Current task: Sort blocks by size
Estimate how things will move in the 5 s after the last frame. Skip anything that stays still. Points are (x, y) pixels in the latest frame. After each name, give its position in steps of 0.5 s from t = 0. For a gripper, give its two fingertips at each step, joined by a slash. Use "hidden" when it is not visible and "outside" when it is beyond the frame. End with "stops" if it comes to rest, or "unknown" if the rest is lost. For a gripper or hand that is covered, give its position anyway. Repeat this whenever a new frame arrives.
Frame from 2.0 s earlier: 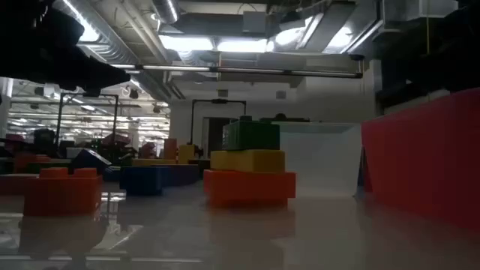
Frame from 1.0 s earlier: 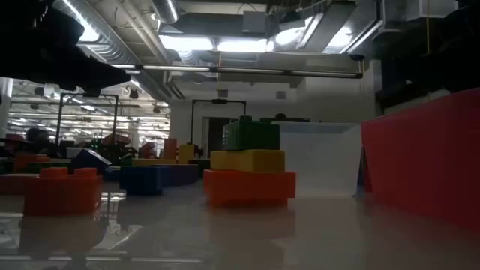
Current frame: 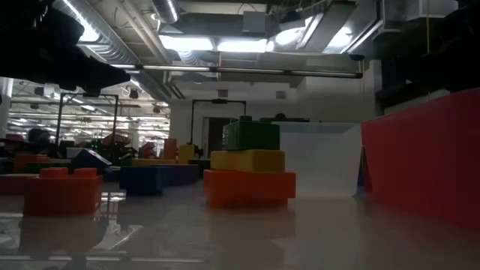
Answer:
robot's right gripper: (399, 69)/(399, 69) (388, 70)/(387, 71) (400, 34)/(387, 51) (391, 55)/(383, 72) (395, 87)/(395, 99) (407, 119)/(408, 125) (407, 122)/(408, 126) (411, 129)/(412, 132) (411, 130)/(412, 134) (410, 141)/(410, 142) (411, 140)/(410, 141)

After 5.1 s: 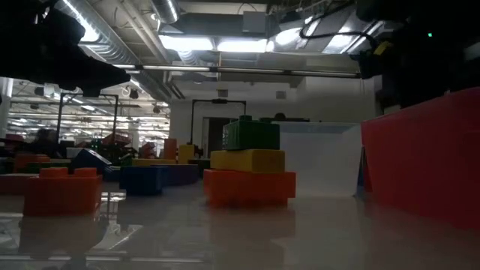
small blue block: hidden (404, 84) (461, 26) hidden hidden hidden hidden hidden hidden hidden hidden
robot's left gripper: (129, 79)/(125, 76) (129, 79)/(125, 76) (129, 79)/(125, 76) (128, 80)/(125, 75) (128, 80)/(125, 75) (128, 80)/(125, 75) (128, 80)/(125, 75) (128, 80)/(125, 75) (128, 80)/(125, 75) (128, 80)/(125, 75) (132, 54)/(129, 48)
robot's right gripper: (410, 135)/(408, 136) (412, 76)/(402, 91) outside outside (431, 98)/(422, 105) (400, 115)/(403, 120) (405, 136)/(409, 139) (409, 144)/(412, 146) (415, 160)/(417, 159) (427, 150)/(425, 151) (443, 75)/(432, 92)

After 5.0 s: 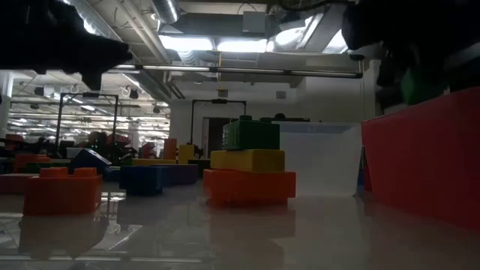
long yellow block: (154, 167) (154, 167) (154, 167) (154, 167) (154, 167) (154, 167) (154, 167) (154, 167) (154, 167) (157, 162) (199, 122)
robot's left gripper: (132, 54)/(129, 48) (134, 41)/(131, 35) (151, 58)/(151, 53) (173, 90)/(174, 90) (180, 104)/(179, 107) (179, 118)/(176, 122) (166, 118)/(163, 116) (172, 120)/(168, 116) (172, 160)/(159, 163) (172, 170)/(161, 174) (213, 124)/(210, 123)
robot's right gripper: (443, 75)/(432, 92) outside outside/(460, 80) (450, 66)/(408, 94) (417, 78)/(385, 99) (416, 78)/(383, 99) (415, 78)/(381, 98) (412, 76)/(378, 96) (412, 76)/(378, 96) (416, 78)/(381, 98) (407, 95)/(382, 104)

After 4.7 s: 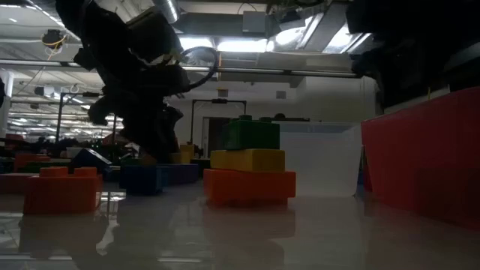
long yellow block: (160, 159) (226, 97) (270, 92) hidden hidden hidden hidden hidden hidden hidden hidden
robot's left gripper: (180, 163)/(174, 164) (239, 93)/(238, 90) (278, 91)/(280, 85) (285, 97)/(287, 91) (284, 98)/(287, 91) (284, 98)/(287, 92) (283, 80)/(286, 73) (241, 65)/(241, 56) (198, 97)/(200, 82) (181, 100)/(184, 84) (173, 137)/(178, 129)
robot's right gripper: (427, 86)/(392, 103) (389, 108)/(371, 111) (398, 138)/(387, 136) (405, 162)/(399, 159) (409, 180)/(403, 174) (403, 181)/(400, 178) (382, 151)/(379, 151) (396, 93)/(382, 105) outside/(472, 73) outside outside

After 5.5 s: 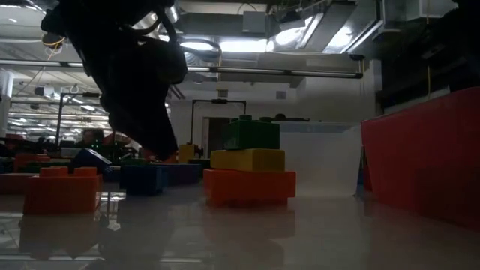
long purple block: (175, 175) (175, 175) (175, 175) (179, 171) (196, 101) (233, 85) (266, 91) (267, 107) hidden hidden hidden
robot's left gripper: (168, 158)/(174, 154) (172, 156)/(179, 151) (173, 178)/(181, 176) (178, 181)/(181, 180) (200, 111)/(201, 107) (260, 62)/(263, 55) (270, 98)/(273, 94) (269, 117)/(272, 113) (266, 121)/(275, 111) (253, 106)/(261, 94) (207, 109)/(211, 101)
robot's right gripper: outside outside outside outside/(447, 82) (417, 78)/(392, 80) (351, 98)/(347, 100) (336, 142)/(339, 142) (340, 166)/(344, 163) (342, 174)/(345, 171) (342, 181)/(344, 180) (327, 139)/(328, 141)

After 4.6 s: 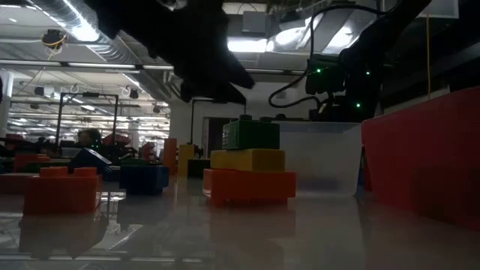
dark green block: (199, 168) (199, 168) (199, 168) (199, 168) (199, 168) (199, 168) (210, 150) (233, 112) (266, 102) hidden hidden
long purple block: hidden hidden (297, 84) (293, 92) (289, 99) hidden hidden hidden hidden hidden hidden
robot's left gripper: (244, 100)/(251, 88) (206, 113)/(208, 108) (210, 118)/(211, 119) (209, 136)/(208, 140) (210, 158)/(208, 165) (209, 168)/(208, 173) (211, 166)/(212, 167) (232, 114)/(234, 112) (279, 87)/(283, 81) (282, 118)/(290, 109) (281, 118)/(291, 106)
robot's right gripper: (343, 179)/(343, 178) (322, 127)/(323, 132) (298, 80)/(295, 90) (289, 83)/(287, 89) (284, 86)/(281, 94) (297, 91)/(293, 101) (394, 91)/(375, 100) (416, 141)/(394, 140) (420, 154)/(405, 154) (422, 156)/(407, 158) (418, 160)/(403, 162)

